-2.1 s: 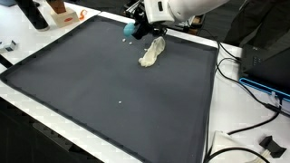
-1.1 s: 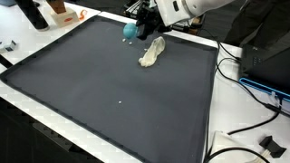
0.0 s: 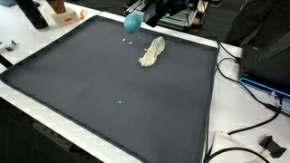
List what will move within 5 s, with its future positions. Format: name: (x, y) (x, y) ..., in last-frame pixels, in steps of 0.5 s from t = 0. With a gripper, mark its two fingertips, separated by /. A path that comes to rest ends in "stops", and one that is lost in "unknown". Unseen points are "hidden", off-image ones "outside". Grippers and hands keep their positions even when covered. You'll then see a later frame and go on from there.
teal measuring scoop: (136, 22) (142, 20) (153, 14) (159, 8) (161, 7) (170, 16) (178, 25) (181, 29) (178, 33) (175, 36) (171, 37)
gripper: (141, 9)/(153, 16) (147, 4)/(159, 10) outside outside outside outside (169, 14)/(182, 4) (170, 20)/(180, 8) (166, 26)/(176, 14) (164, 29)/(173, 19) (161, 31)/(169, 22)

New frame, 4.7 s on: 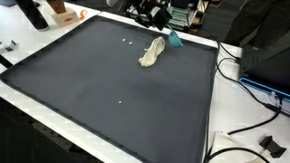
teal measuring scoop: (174, 36) (169, 37) (168, 36) (167, 34) (164, 31) (163, 27) (160, 21) (157, 15) (155, 7) (154, 3) (155, 3)
gripper: (163, 30)/(172, 20) (160, 31)/(168, 22) (159, 29)/(167, 21) (158, 26)/(166, 19) (157, 23)/(165, 17) (157, 17)/(167, 12) (154, 8)/(166, 5) outside outside outside outside

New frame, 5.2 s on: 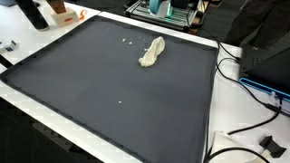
teal measuring scoop: (155, 3) (151, 13) (149, 26) (153, 34) (152, 35) (152, 36) (152, 39) (152, 42) (152, 44) stops
gripper: outside outside (140, 15)/(150, 8) (145, 27)/(152, 19) (143, 30)/(149, 22) (143, 31)/(148, 22) (143, 35)/(147, 27) (142, 39)/(147, 32) (142, 41)/(147, 34) (140, 42)/(144, 36) (140, 42)/(145, 37)

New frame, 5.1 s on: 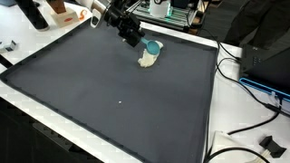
teal measuring scoop: (150, 46) (150, 46) (150, 46) (150, 46) (150, 46) (149, 45) (147, 42) (146, 32) (143, 21) (138, 16) (134, 12)
gripper: (140, 42)/(145, 37) (140, 42)/(145, 37) (139, 42)/(144, 38) (139, 41)/(145, 38) (140, 41)/(146, 37) (141, 40)/(147, 36) (138, 36)/(145, 31) (139, 23)/(147, 18) (135, 8)/(145, 6) outside/(141, 0) outside

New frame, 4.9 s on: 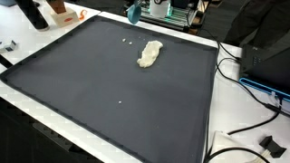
teal measuring scoop: (135, 11) (131, 13) (124, 21) (121, 25) hidden hidden (129, 20) (129, 26) (130, 33) (131, 34) (132, 34)
gripper: outside outside (122, 12)/(128, 20) (124, 15)/(127, 25) (130, 7)/(132, 18) (133, 13)/(135, 25) (133, 17)/(137, 28) (133, 21)/(137, 32) (134, 27)/(139, 37) (135, 29)/(141, 38) (137, 28)/(144, 37)

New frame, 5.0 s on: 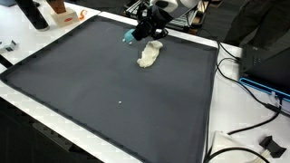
teal measuring scoop: (132, 34) (134, 35) (137, 36) (140, 36) (144, 36) (147, 37) (162, 42) (169, 42) (171, 40) (166, 45) (160, 48)
gripper: (137, 28)/(144, 37) (140, 26)/(148, 35) (141, 25)/(150, 33) (141, 24)/(151, 30) (146, 23)/(157, 27) (147, 23)/(158, 26) (158, 30)/(171, 29) (169, 26)/(183, 20) (162, 31)/(173, 23) (158, 37)/(167, 30) (152, 40)/(161, 34)

